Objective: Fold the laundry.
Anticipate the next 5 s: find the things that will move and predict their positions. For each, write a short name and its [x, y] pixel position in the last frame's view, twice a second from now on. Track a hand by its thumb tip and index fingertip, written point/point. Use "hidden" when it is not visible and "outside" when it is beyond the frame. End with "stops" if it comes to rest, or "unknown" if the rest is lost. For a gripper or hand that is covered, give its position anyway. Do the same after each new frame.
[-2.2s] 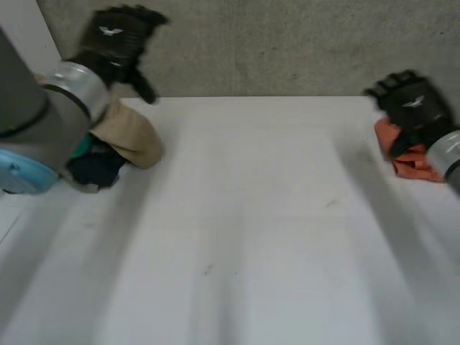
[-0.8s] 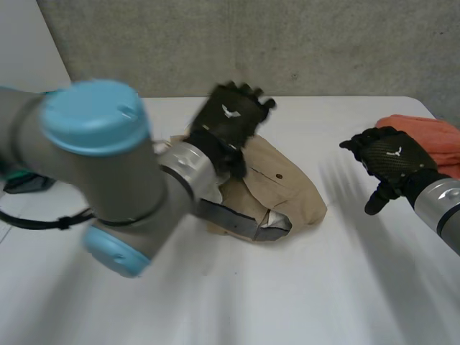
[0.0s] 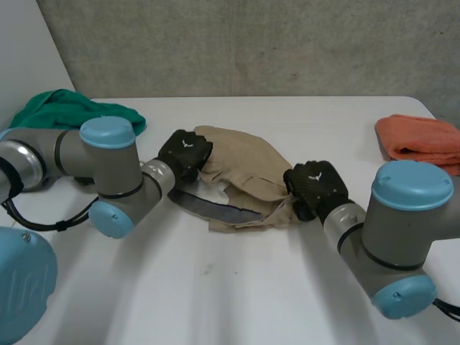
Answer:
khaki shorts: [239, 180] [282, 155] [283, 160] [284, 165] [285, 170] [271, 151] [256, 161] [241, 190] [240, 190] [238, 188] [257, 215]
left robot hand: [195, 175]/[210, 148] [282, 206]/[302, 152] [247, 184]/[264, 140] [213, 161]/[226, 127] [178, 139]/[188, 115] outside outside [147, 89]/[155, 15] [190, 257]/[210, 194] [205, 286]/[223, 236] [192, 301]/[209, 264]
right robot hand: [303, 217]/[288, 185] [343, 115]/[331, 85] [338, 143]/[325, 107] [332, 171]/[319, 130] [327, 198]/[313, 152] outside outside [337, 134]/[318, 73] [366, 221]/[330, 181] [345, 213]/[317, 182] [377, 238]/[349, 212]

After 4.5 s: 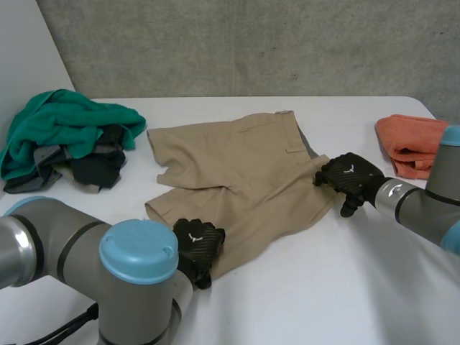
khaki shorts: [238, 188] [257, 215] [277, 241] [274, 224] [271, 206] [275, 195] [293, 207] [270, 213] [271, 214] [272, 214] [270, 207]
left robot hand: [205, 286]/[223, 236] [192, 301]/[209, 264] [180, 316]/[195, 291] [184, 261]/[200, 221] [187, 205]/[204, 150] [190, 160]/[208, 92] [188, 154]/[206, 78] [188, 160]/[204, 82] [219, 235]/[233, 172] [250, 202]/[281, 130] [269, 174]/[315, 97]
right robot hand: [345, 213]/[317, 182] [377, 238]/[349, 212] [410, 262]/[381, 243] [391, 246]/[367, 223] [373, 231]/[353, 204] [361, 208]/[345, 179] [350, 173]/[327, 143] [264, 209]/[217, 151] [302, 227]/[275, 175] [312, 248]/[284, 188] [301, 236]/[279, 189]

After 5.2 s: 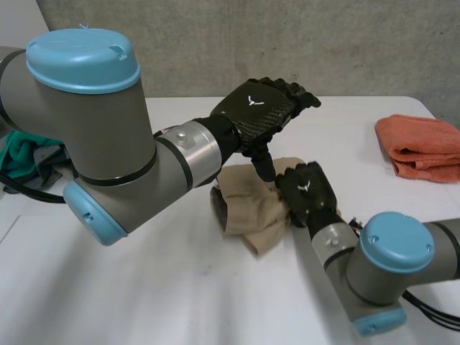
khaki shorts: [270, 203] [349, 171] [428, 139] stops
green towel: [68, 127] [68, 127] [68, 127] [68, 127] [68, 127] [79, 98] [112, 72] [195, 140] [279, 208] [259, 107] [245, 151]
left robot hand: [270, 179]/[318, 103] [267, 172]/[315, 94] [264, 165]/[311, 85] [271, 141]/[320, 41] [139, 129]/[165, 57] [61, 87]/[70, 49] [90, 49]/[98, 23] [152, 131]/[163, 97] [215, 213]/[228, 170] [210, 138]/[221, 100] [205, 182]/[219, 126]
right robot hand: [296, 222]/[279, 186] [378, 183]/[367, 153] [459, 144]/[456, 121] outside [344, 190]/[310, 127] [353, 192]/[322, 128] [365, 198]/[339, 137] [363, 217]/[342, 173] [361, 237]/[346, 209] [362, 140]/[350, 113] [357, 169]/[340, 140]

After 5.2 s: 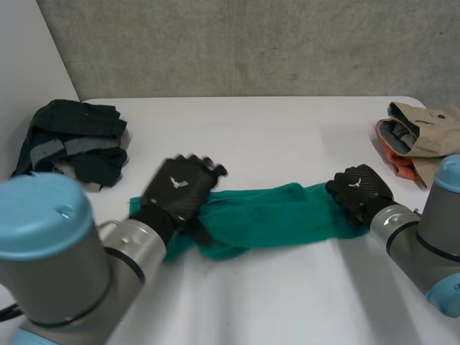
green towel: [248, 218] [243, 231] [248, 231] [237, 212] [172, 14] [220, 95] [267, 175] [284, 190] [248, 25] [237, 165] [240, 164]
left robot hand: [207, 242]/[224, 172] [143, 253]/[156, 211] [137, 220]/[144, 201] [139, 161]/[146, 140] outside outside [149, 176]/[160, 155] [151, 165]/[160, 145] [95, 1]/[102, 0] [138, 198]/[146, 180] [132, 201]/[139, 182]
right robot hand: [354, 222]/[332, 193] [356, 224]/[335, 194] [363, 221]/[328, 165] [299, 217]/[277, 185] outside outside [367, 173]/[359, 155] [400, 152]/[382, 131] outside [355, 190]/[342, 165] [364, 189]/[351, 164]

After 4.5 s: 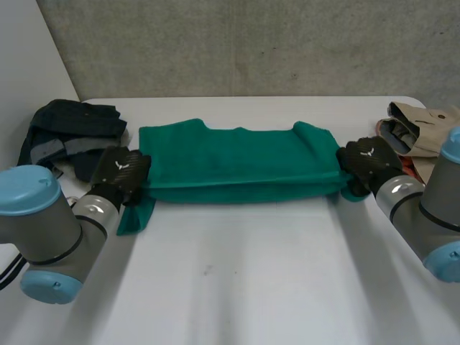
green towel: [237, 165] [240, 164] [242, 163] [249, 179] [265, 207] [269, 202] [267, 202] [320, 207] [277, 201] [265, 211] [266, 211]
left robot hand: [138, 198]/[146, 180] [132, 201]/[139, 182] [127, 204]/[133, 184] [111, 228]/[121, 203] [119, 210]/[132, 185] [140, 174]/[154, 137] [142, 180]/[162, 116] [144, 196]/[165, 129] [134, 199]/[155, 127] [164, 202]/[186, 131] [247, 218]/[277, 153]
right robot hand: [355, 190]/[342, 165] [364, 189]/[351, 164] [374, 188]/[361, 163] [396, 207]/[377, 182] [408, 209]/[386, 187] [397, 200]/[380, 173] [398, 229]/[380, 187] outside [264, 193]/[239, 171] [293, 218]/[254, 163] [341, 252]/[314, 194]

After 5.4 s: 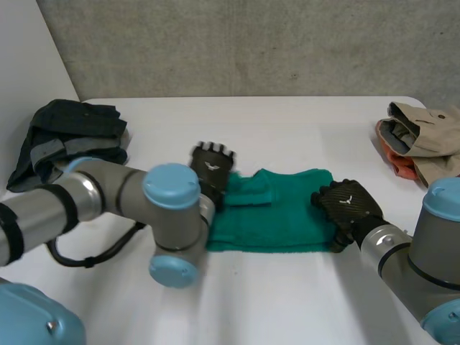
green towel: [267, 212] [282, 214] [272, 219] [262, 223] [262, 223] [261, 221] [258, 216] [256, 207] [299, 175] [407, 127] [431, 118]
left robot hand: [219, 207]/[232, 153] [190, 201]/[205, 136] [185, 194]/[199, 122] [206, 190]/[227, 116] [236, 189]/[270, 115] [259, 190]/[304, 116] [260, 197]/[304, 125] [257, 197]/[300, 126] [252, 190]/[294, 119] [246, 180]/[288, 106] [255, 175]/[299, 93]
right robot hand: [336, 249]/[314, 200] [350, 205]/[332, 176] [304, 214]/[269, 171] [276, 240]/[233, 182] [288, 254]/[249, 195] [296, 261]/[263, 205] [293, 249]/[264, 204] [292, 235]/[265, 192] [331, 190]/[315, 158] [434, 150]/[432, 117] outside

